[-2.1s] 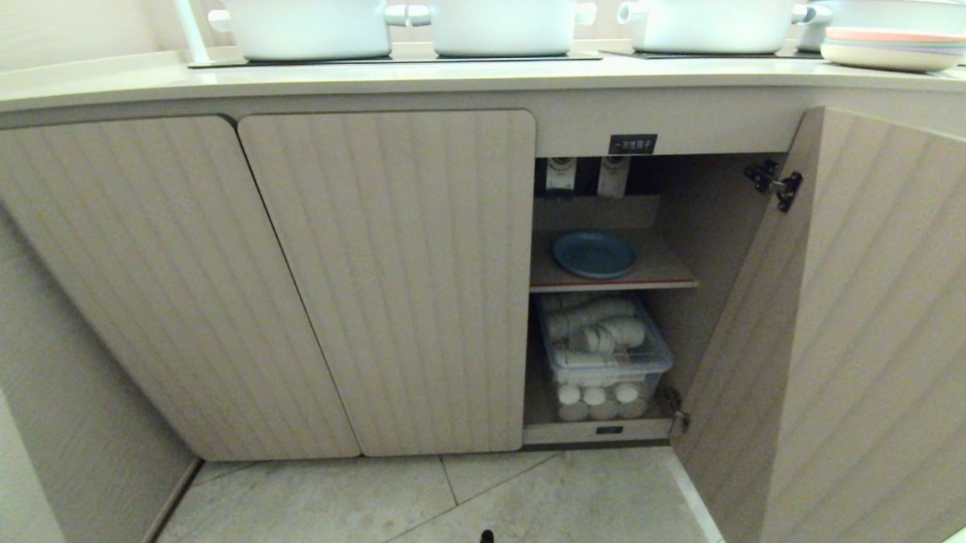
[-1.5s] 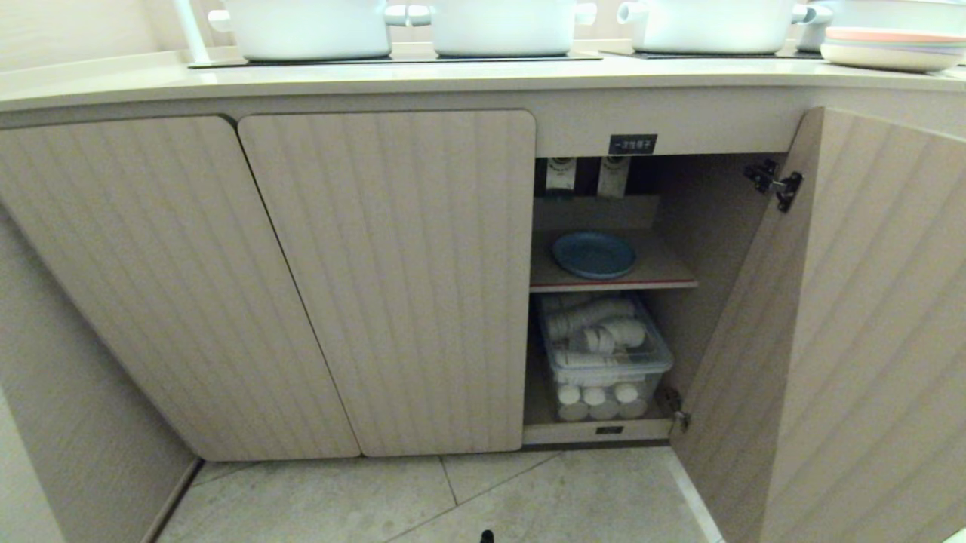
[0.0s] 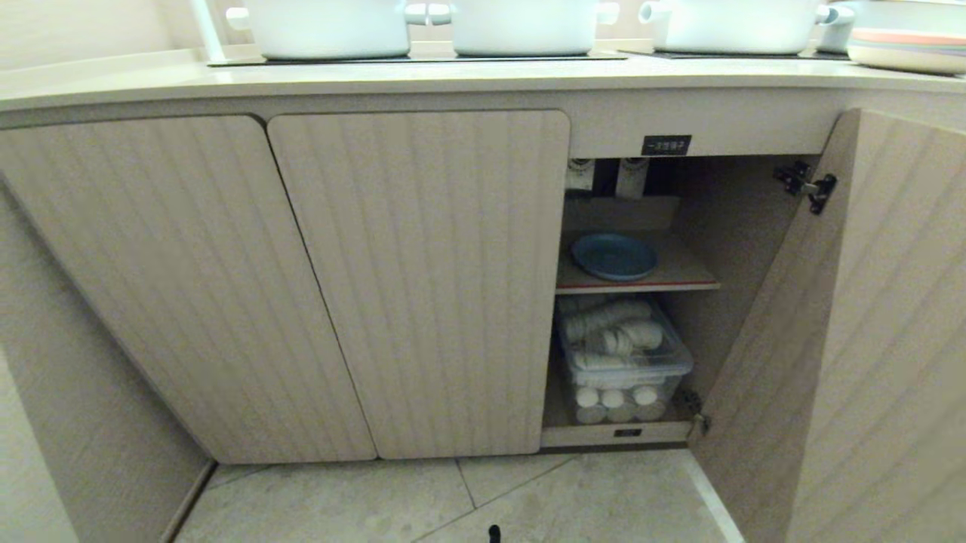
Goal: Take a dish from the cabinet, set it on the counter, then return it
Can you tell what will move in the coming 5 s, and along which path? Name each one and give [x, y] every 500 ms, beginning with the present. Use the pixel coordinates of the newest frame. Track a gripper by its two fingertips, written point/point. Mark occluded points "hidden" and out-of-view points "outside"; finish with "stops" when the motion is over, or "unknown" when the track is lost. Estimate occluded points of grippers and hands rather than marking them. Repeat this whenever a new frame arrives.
blue plate: [613, 256] [619, 256] [619, 256] [619, 256] [619, 256] [623, 263] [635, 283] [647, 298] stops

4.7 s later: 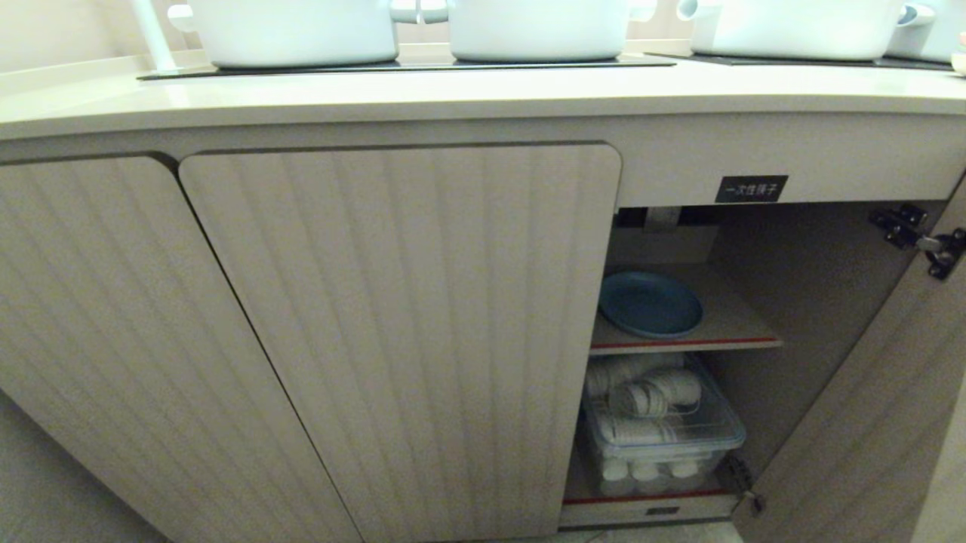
robot's right gripper: outside outside outside outside outside outside outside [922, 432]/[926, 432] [854, 384]/[857, 383] [793, 355]/[796, 354] [736, 324]/[738, 323]

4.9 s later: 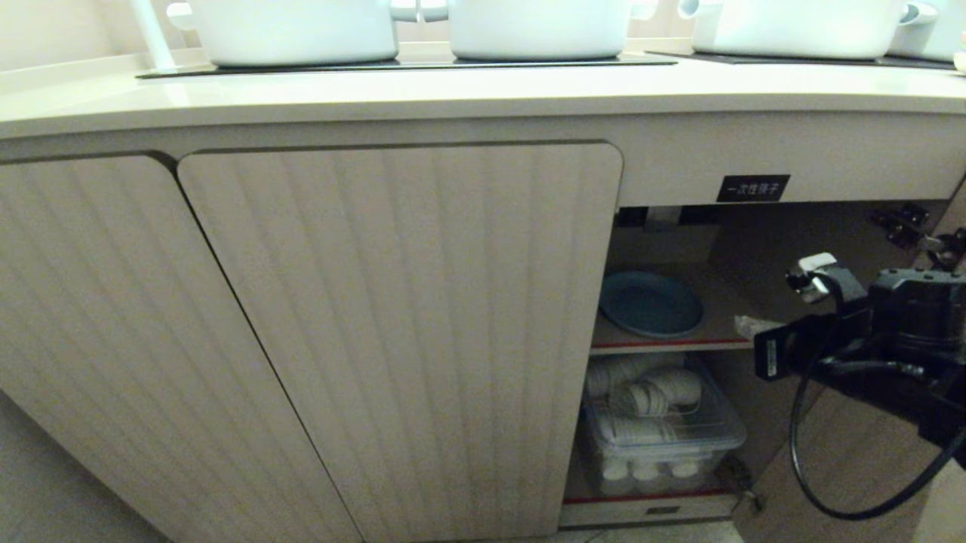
robot's right gripper: [739, 327]/[741, 326] [747, 302]/[749, 302] [734, 290]/[736, 290] [717, 283]/[720, 283] [709, 268]/[711, 268] [712, 276]/[715, 276] [719, 279]/[721, 279] [721, 282]/[724, 281] [723, 276]/[725, 276] [720, 276]/[722, 276] [709, 275]/[730, 275]

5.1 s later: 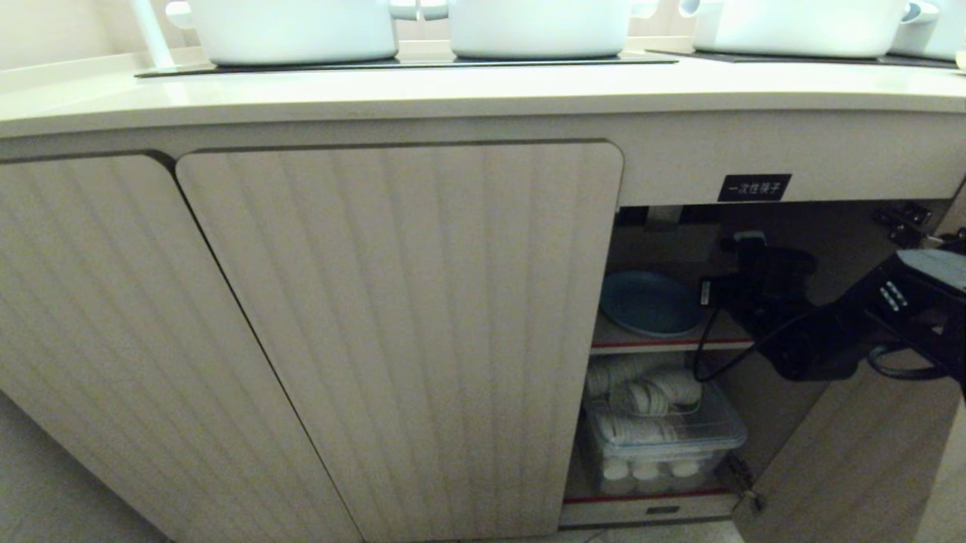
robot's right gripper: [707, 275]/[732, 275] [695, 275]/[742, 274] [692, 273]/[747, 271] [690, 272]/[749, 271] [688, 275]/[747, 274] [686, 276]/[745, 275] [683, 279]/[742, 277] [681, 282]/[739, 279] [680, 281]/[738, 277] [680, 289]/[736, 284] [680, 292]/[737, 287]

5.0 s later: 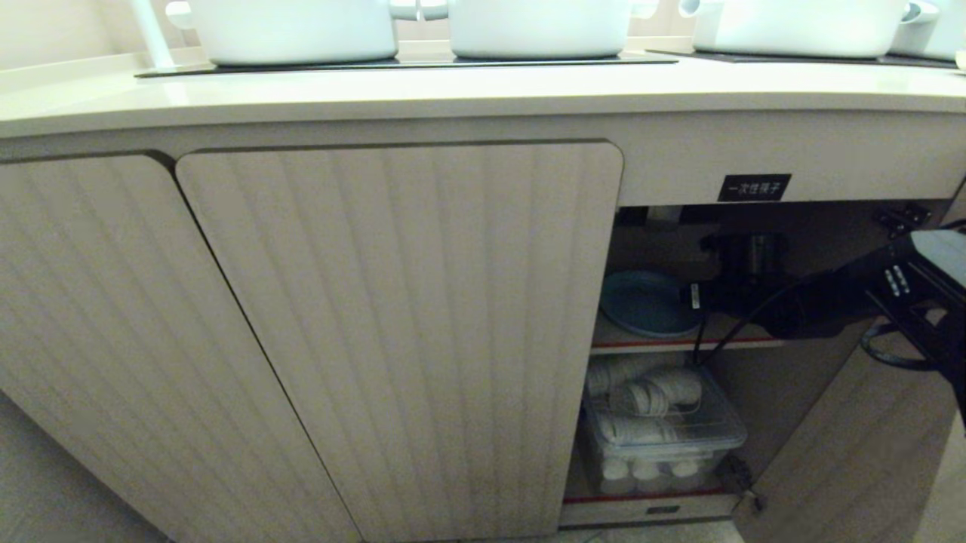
robot's right gripper: [680, 292]/[737, 287] [681, 294]/[737, 288] [681, 295]/[738, 290] [682, 299]/[739, 292] [679, 300]/[734, 292] [677, 303]/[732, 295] [679, 304]/[733, 296] [678, 307]/[732, 299] [679, 316]/[731, 305] [681, 319]/[733, 308] [684, 325]/[736, 314]

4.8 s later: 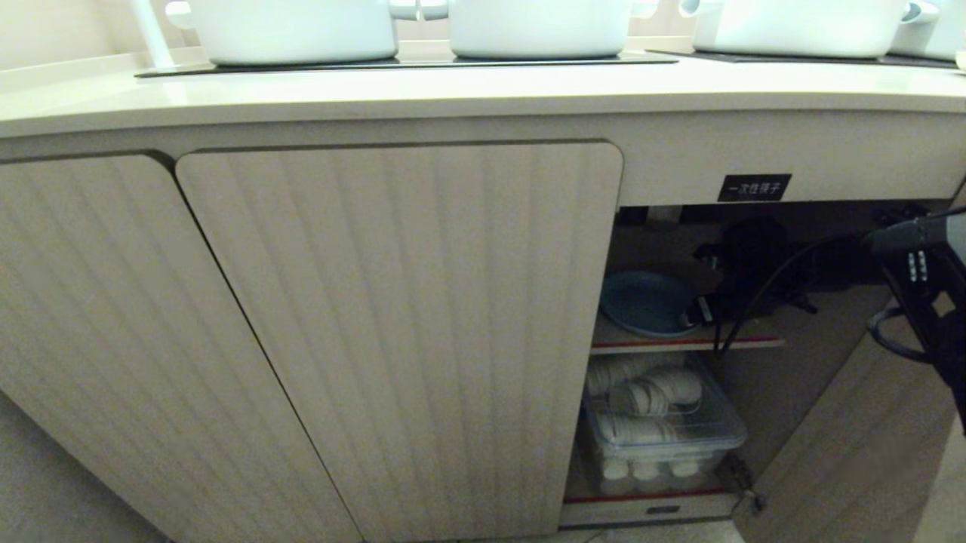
robot's right gripper: [684, 323]/[736, 312] [684, 327]/[736, 315] [683, 328]/[735, 316] [680, 326]/[731, 314] [676, 325]/[726, 313] [671, 321]/[721, 309] [672, 320]/[722, 309] [673, 320]/[723, 308] [671, 321]/[721, 310] [675, 321]/[717, 312] [692, 317]/[699, 315]

